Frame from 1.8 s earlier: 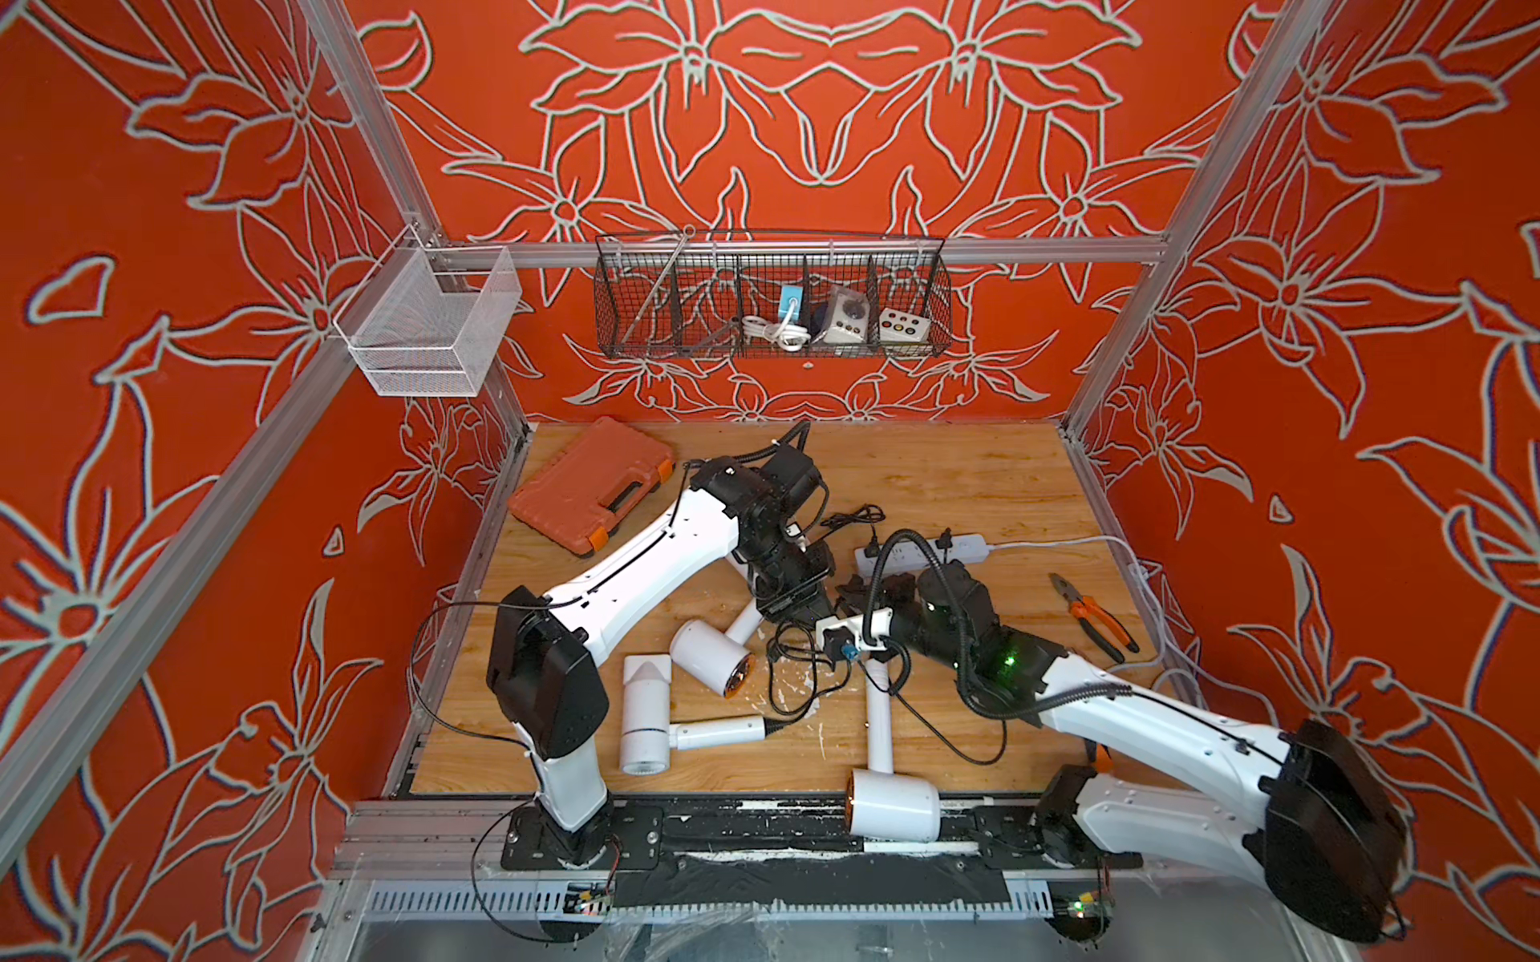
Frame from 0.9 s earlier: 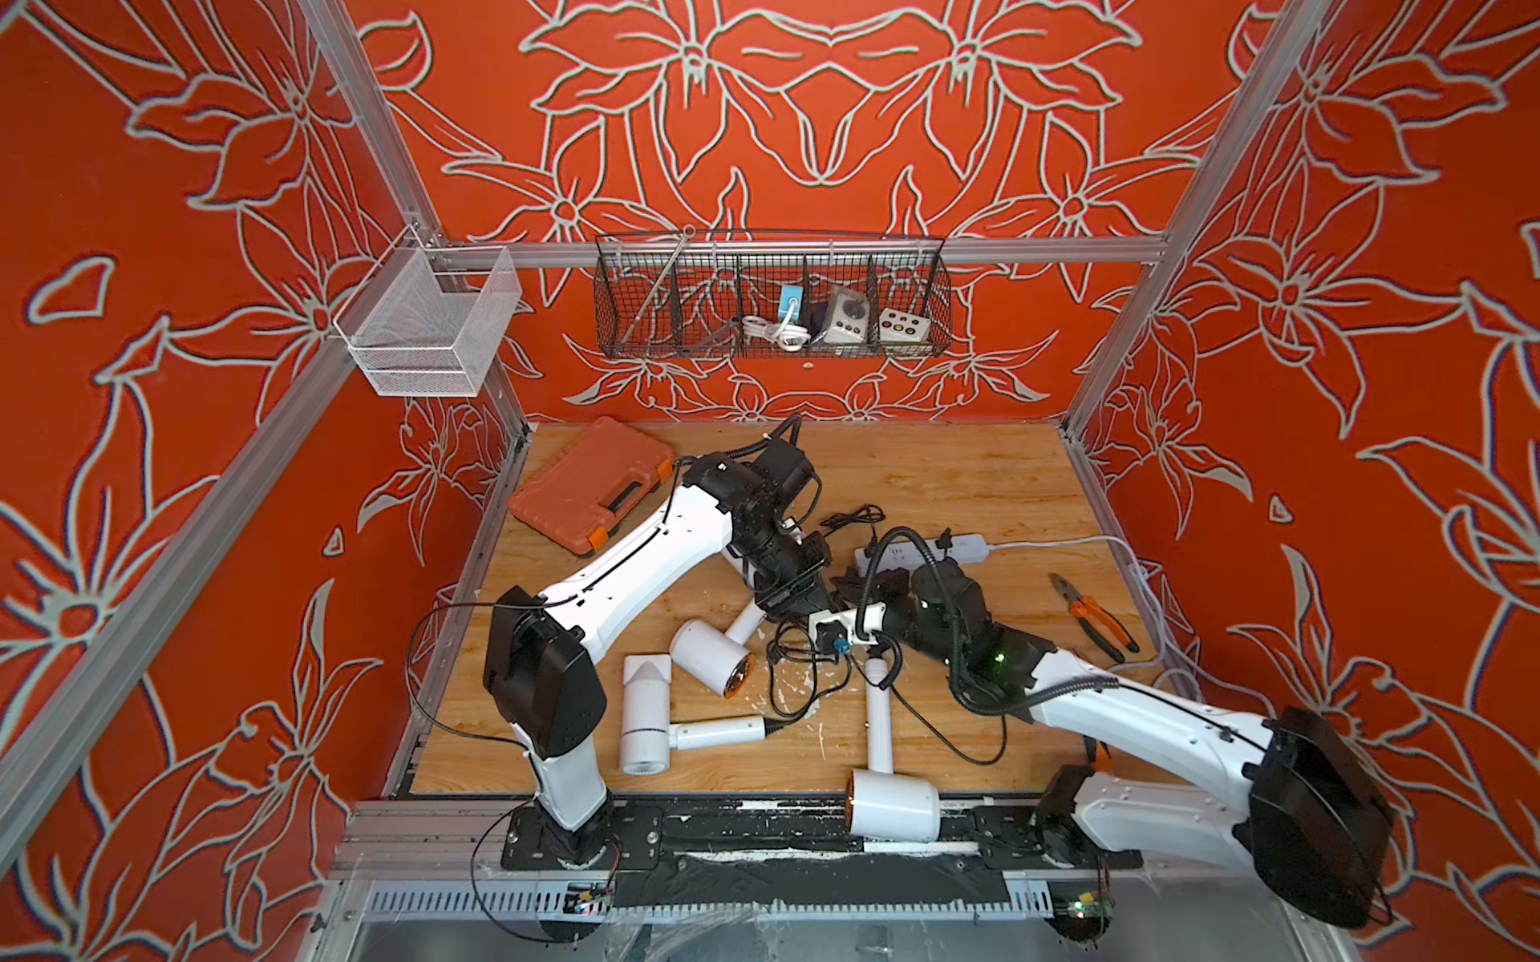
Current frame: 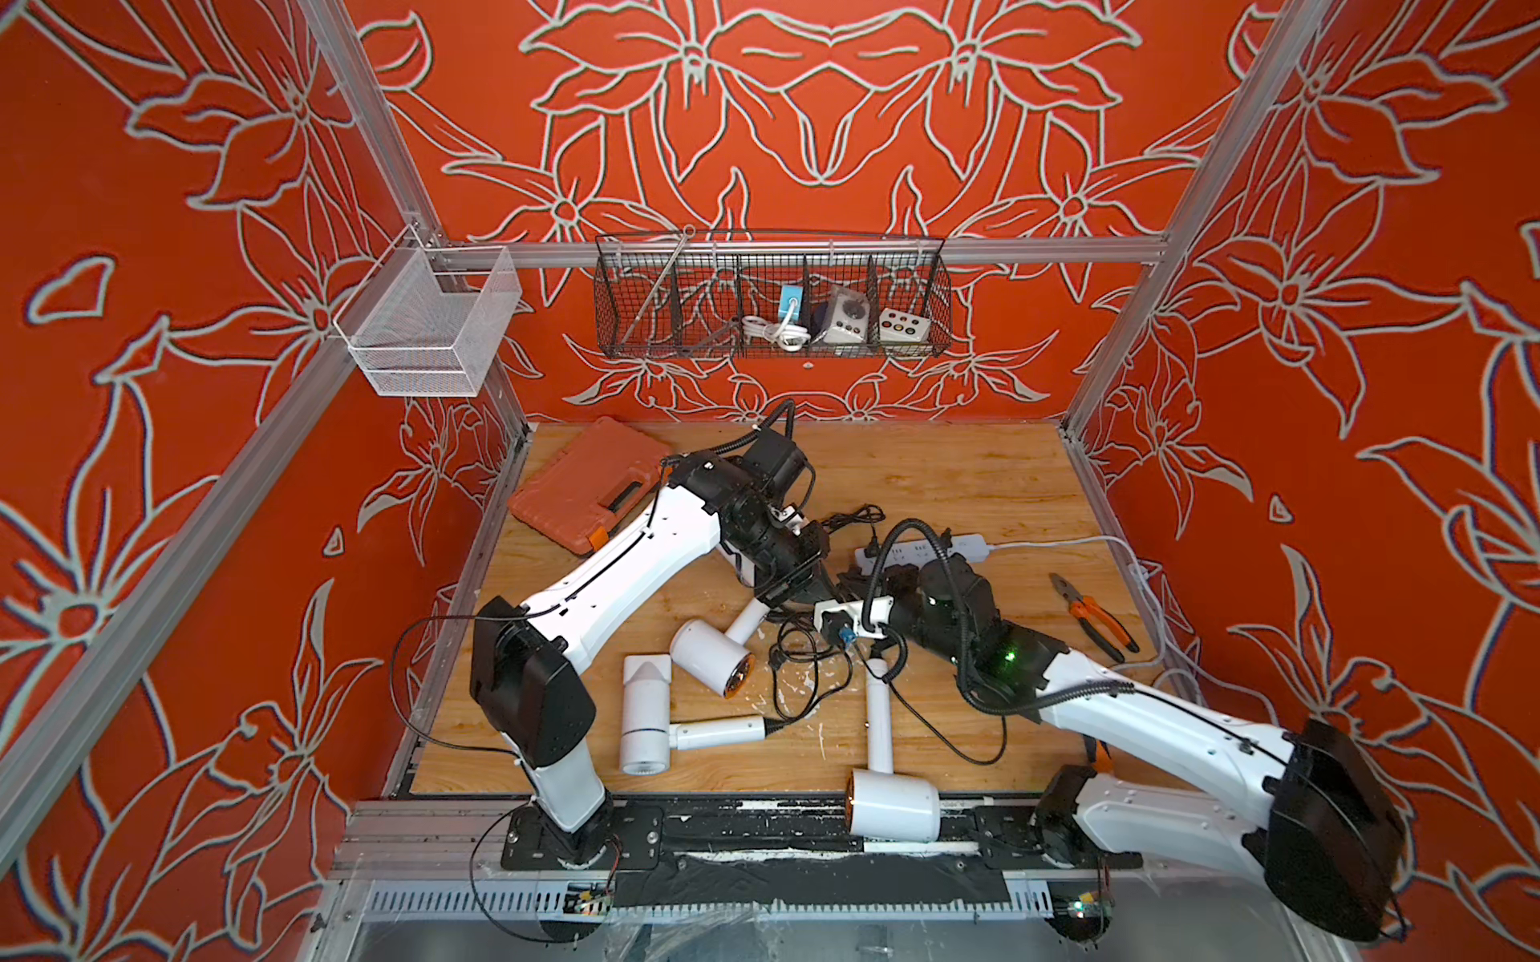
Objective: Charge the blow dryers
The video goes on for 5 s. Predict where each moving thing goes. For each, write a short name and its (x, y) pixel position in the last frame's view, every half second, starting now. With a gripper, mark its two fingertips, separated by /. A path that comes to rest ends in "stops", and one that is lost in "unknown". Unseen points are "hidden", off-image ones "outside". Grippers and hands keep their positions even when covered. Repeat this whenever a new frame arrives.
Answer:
black plug: (837, 587) (871, 551) (890, 541) (909, 531) (910, 534) (905, 539) stops
left gripper: (813, 611)/(830, 601) (840, 527)/(837, 505) (826, 532)/(826, 506) (812, 537)/(815, 507) stops
right gripper: (835, 594)/(840, 580) (864, 560)/(876, 551) (883, 549)/(895, 541) (902, 538)/(914, 531) (901, 540)/(914, 531) (895, 544)/(910, 534) (895, 544)/(910, 534) (895, 546)/(910, 536) stops

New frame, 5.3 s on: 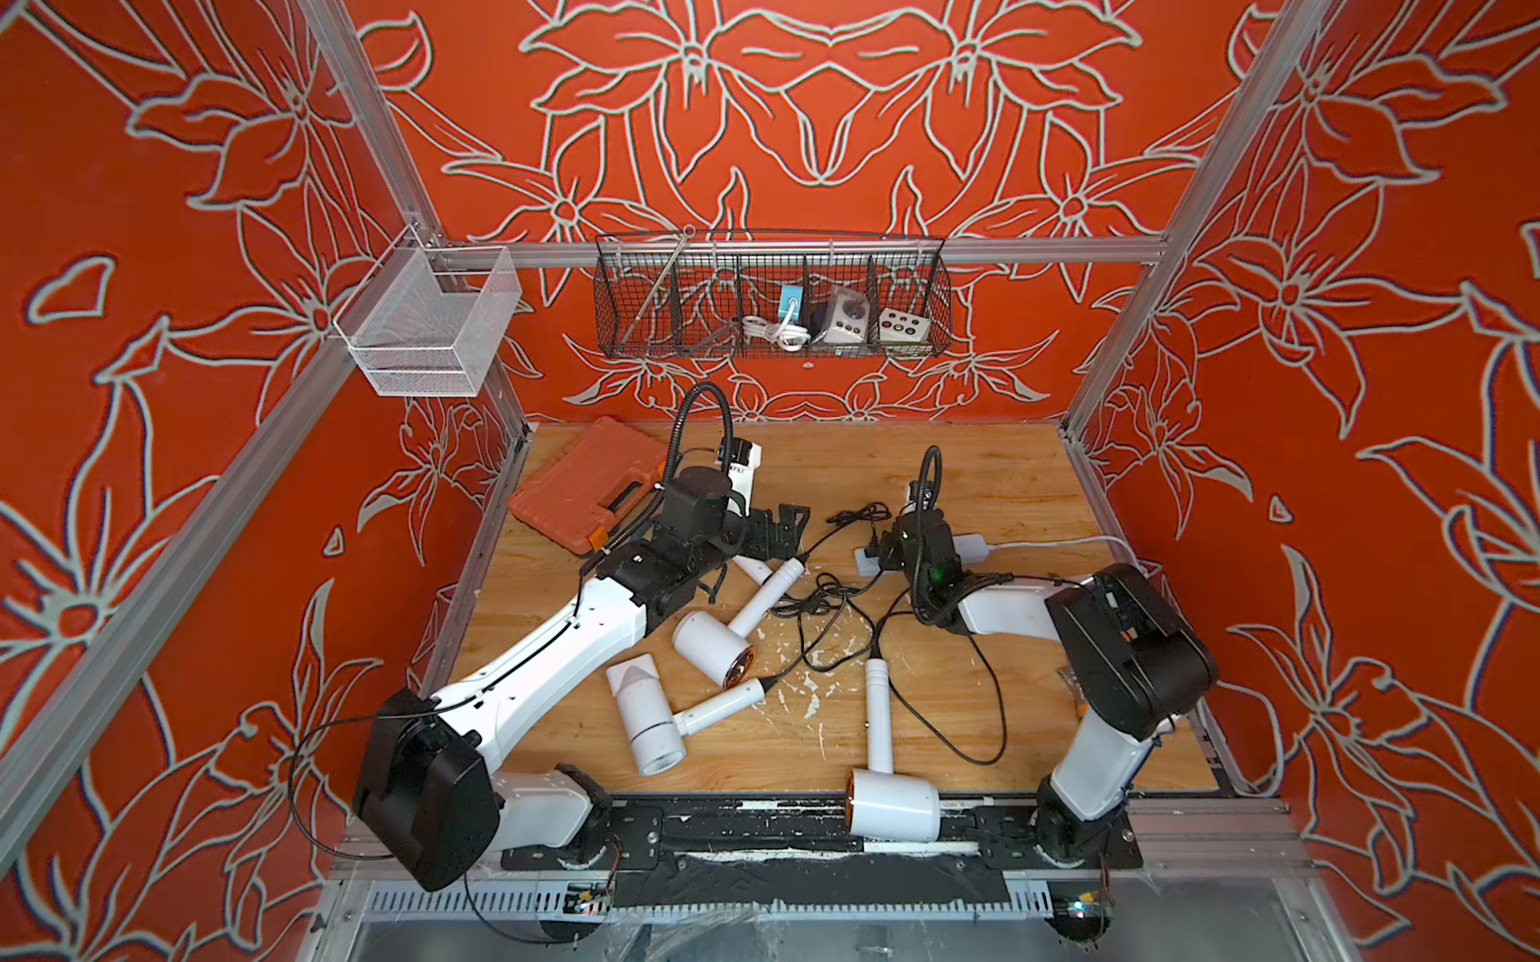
right gripper: (885, 553)/(902, 544) (885, 553)/(902, 544) (885, 553)/(902, 544) (883, 557)/(901, 546) (879, 559)/(898, 547) (876, 557)/(895, 545) (871, 555)/(890, 543) (866, 554)/(885, 542) (861, 550)/(880, 538) (886, 595)/(896, 575) (896, 624)/(900, 595)

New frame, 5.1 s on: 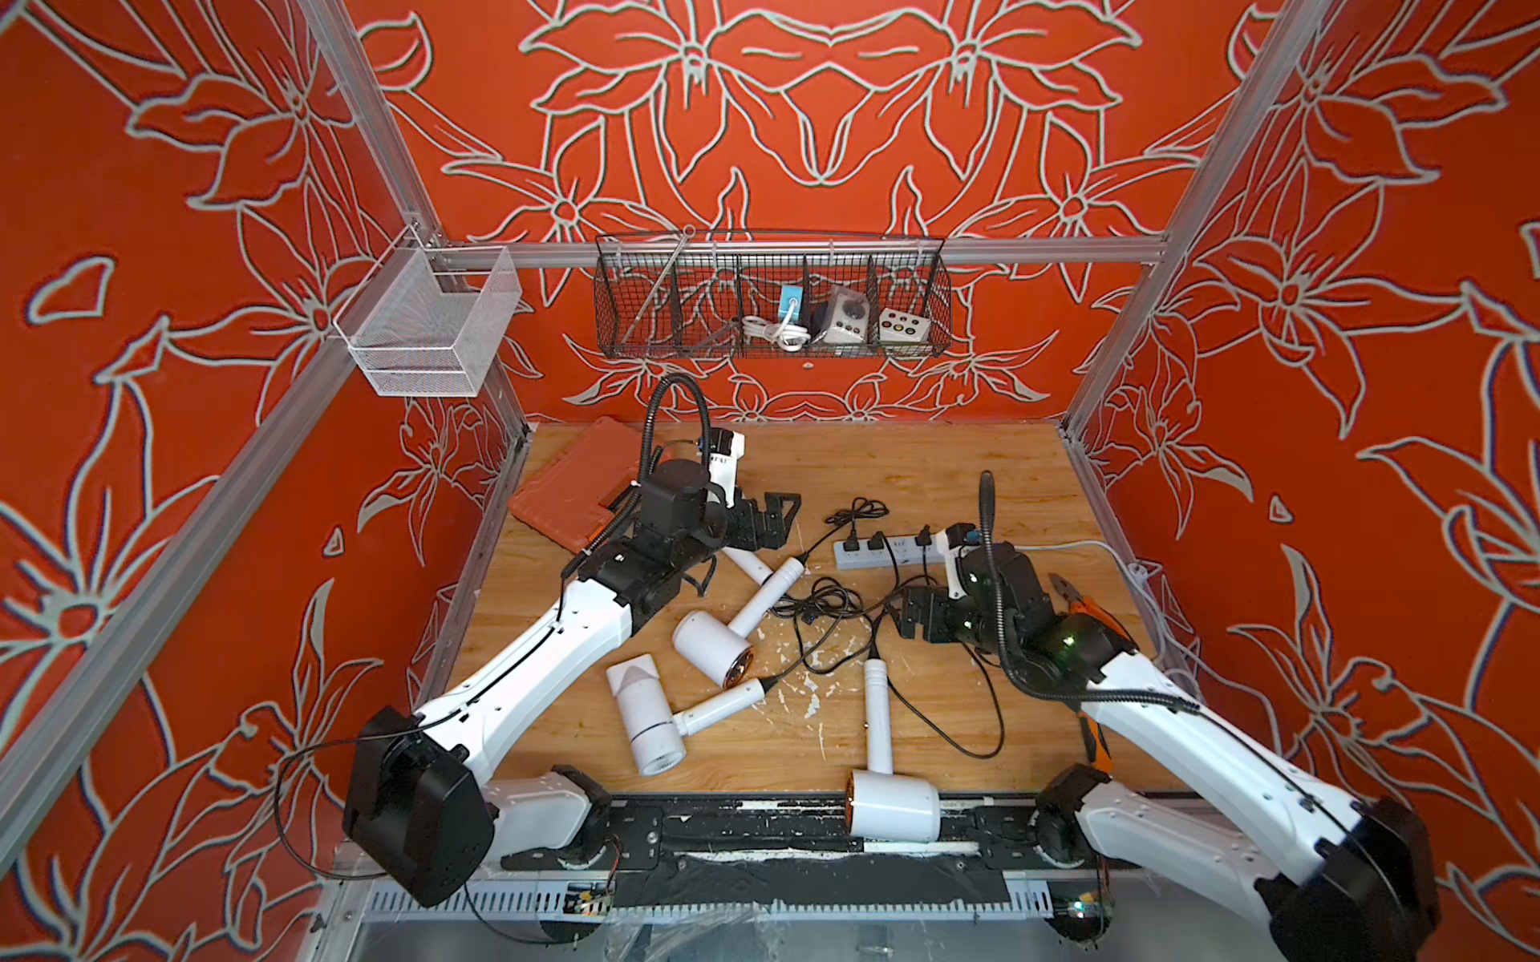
right gripper: (898, 630)/(900, 599) (860, 622)/(864, 596) (834, 616)/(839, 595) (845, 617)/(851, 596) (865, 619)/(872, 599) (856, 620)/(861, 603) (850, 625)/(855, 612) (848, 627)/(853, 618) (856, 605)/(860, 598) (864, 575)/(869, 567) (858, 565)/(861, 558)

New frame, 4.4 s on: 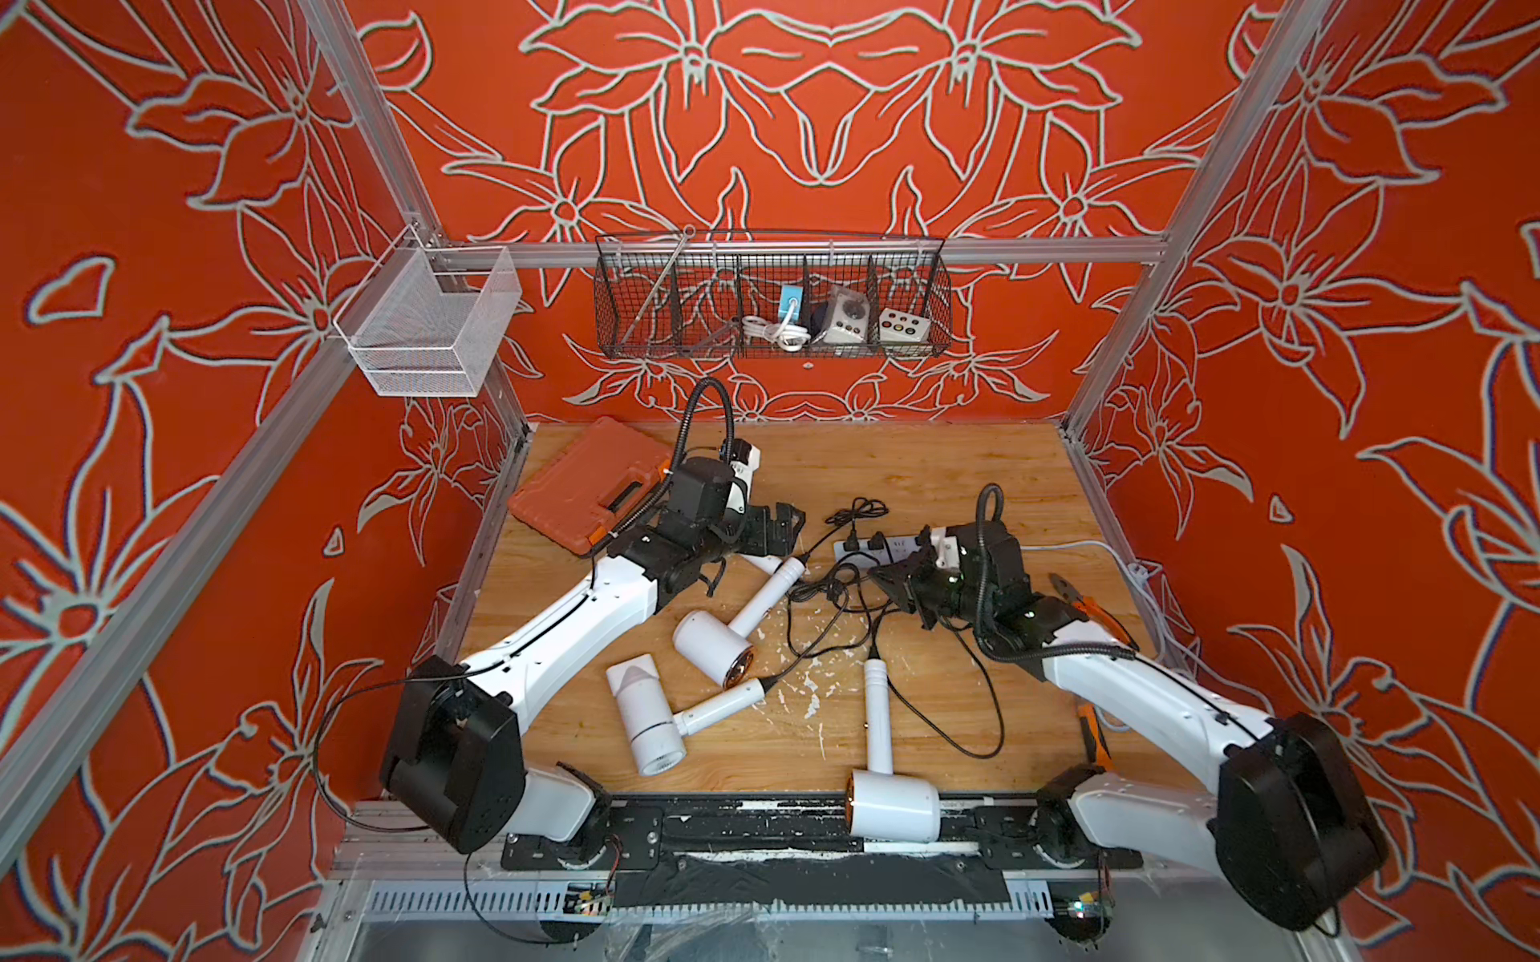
black plug: (801, 592) (803, 584) (804, 579) (805, 584) (812, 589) (831, 611) (829, 622) (835, 628) (839, 630) (842, 598) (860, 551)
left gripper: (799, 534)/(804, 510) (803, 535)/(806, 513) (809, 539)/(812, 518) (825, 547)/(827, 529) (830, 550)/(833, 532) (820, 581)/(833, 560) (835, 594)/(841, 576) (848, 597)/(853, 583) (854, 600)/(859, 589) (845, 584)/(850, 575) (843, 557)/(846, 548)
right gripper: (866, 577)/(871, 570) (860, 568)/(863, 561) (857, 563)/(859, 555) (866, 570)/(868, 561) (863, 565)/(865, 555) (858, 575)/(856, 566) (853, 580)/(851, 570) (856, 581)/(854, 571) (859, 582)/(857, 572) (879, 601)/(876, 582) (892, 613)/(887, 585)

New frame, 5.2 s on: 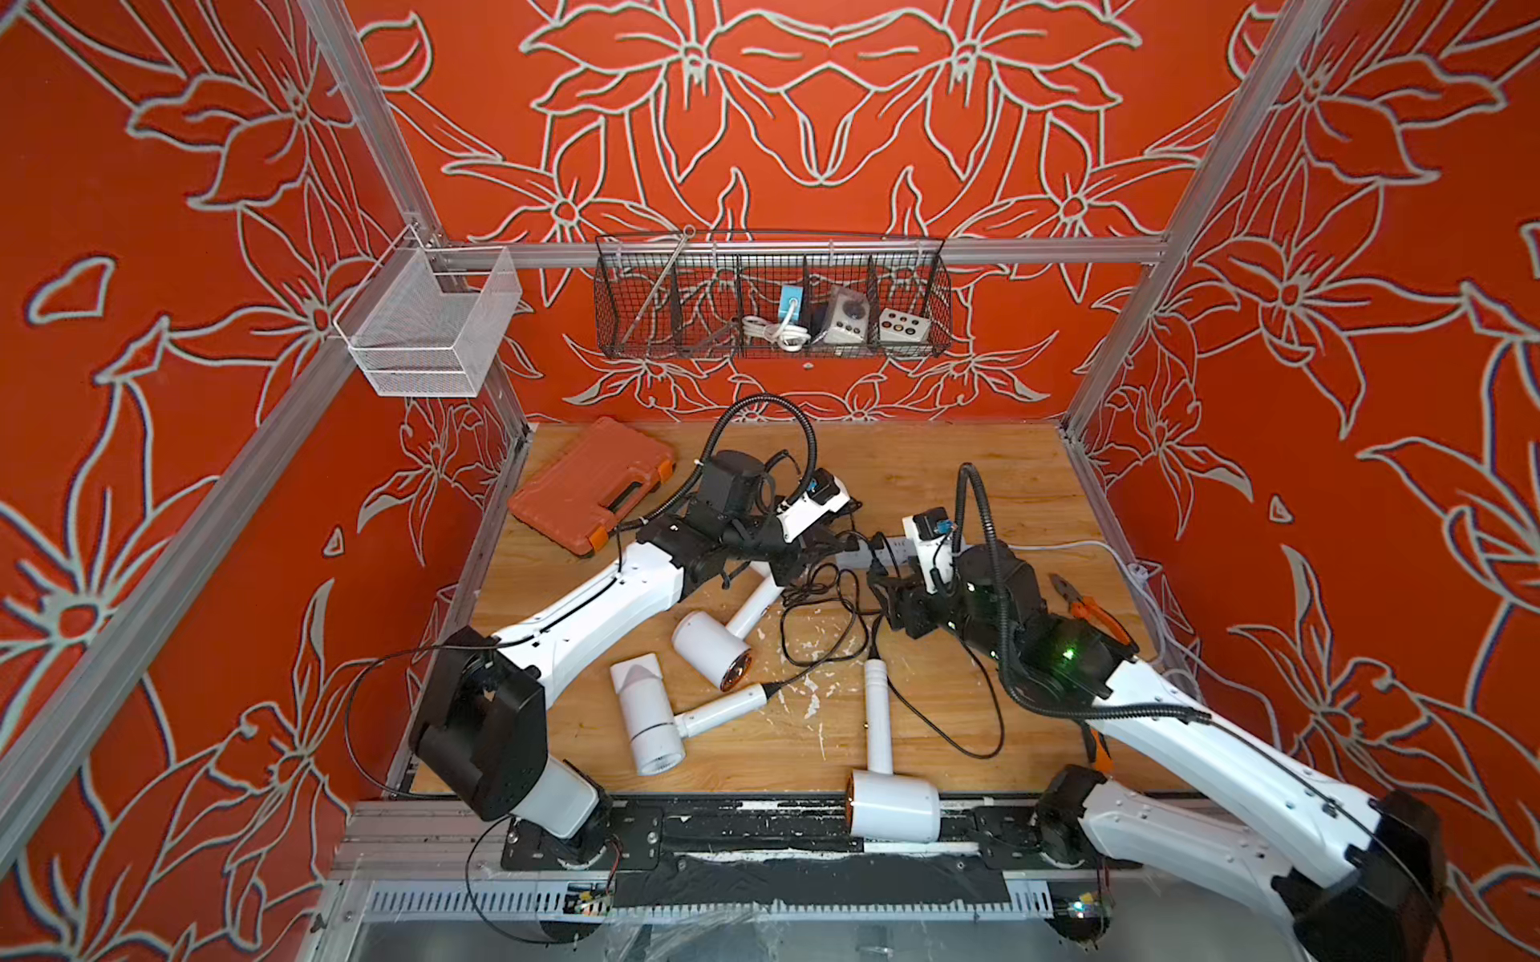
right gripper: (883, 604)/(878, 577) (875, 577)/(878, 557) (872, 559)/(879, 545) (874, 555)/(881, 543) (875, 552)/(883, 540) (876, 549)/(885, 537) (884, 547)/(894, 535) stops

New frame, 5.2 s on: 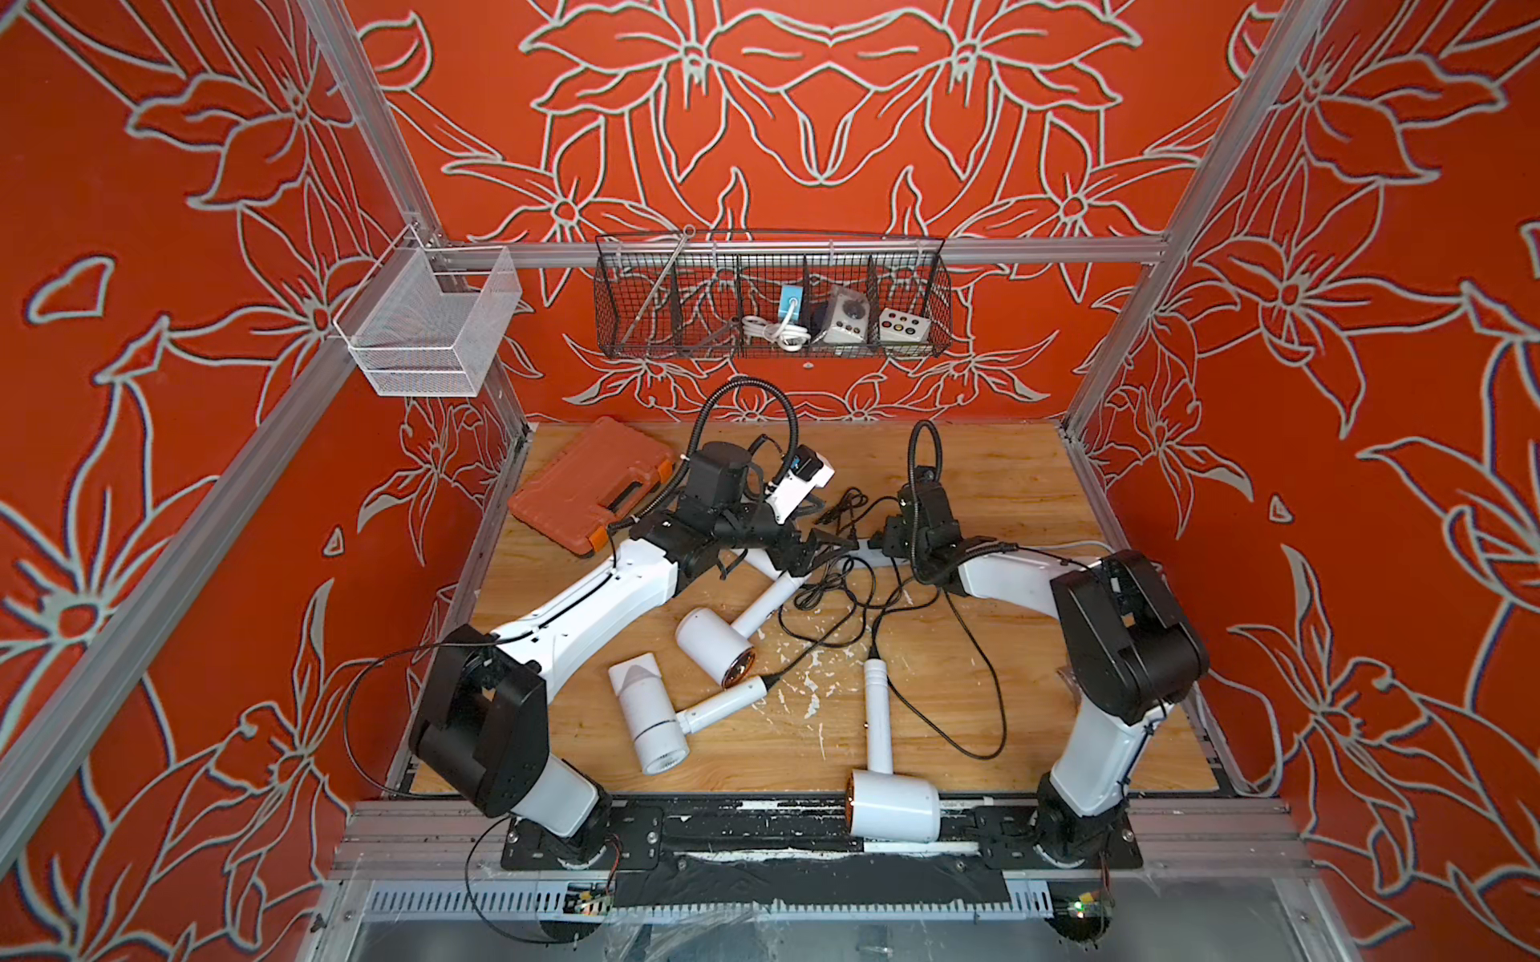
black plug: (895, 536) (888, 542) (882, 544) (878, 536) (874, 538) (866, 544) (864, 544) (850, 540) (853, 550) (861, 565) (876, 570)
right gripper: (888, 544)/(898, 532) (881, 549)/(891, 537) (875, 551)/(885, 539) (871, 544)/(880, 532) (867, 545)/(877, 533) (859, 551)/(869, 539) (857, 551)/(866, 539) (843, 545)/(852, 533) (847, 564)/(856, 546) (857, 589)/(864, 565) (883, 599)/(883, 570)

